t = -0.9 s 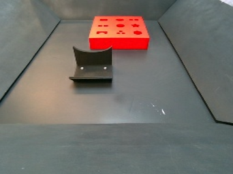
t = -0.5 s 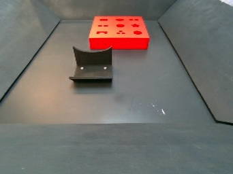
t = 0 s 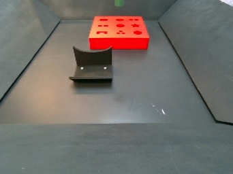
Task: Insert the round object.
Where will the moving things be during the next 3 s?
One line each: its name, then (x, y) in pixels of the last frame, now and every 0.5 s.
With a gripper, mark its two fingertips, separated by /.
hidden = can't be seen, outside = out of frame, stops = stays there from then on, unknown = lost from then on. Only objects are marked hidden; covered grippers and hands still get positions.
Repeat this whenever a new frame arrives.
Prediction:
green cylinder: (119, 0) (115, 1) (116, 5) (119, 11) (121, 14) (121, 19) (122, 24)
robot gripper: outside outside (111, 1)/(121, 1) (114, 6)/(124, 6) (116, 10)/(126, 10) (116, 15)/(126, 15) (117, 21)/(127, 21)

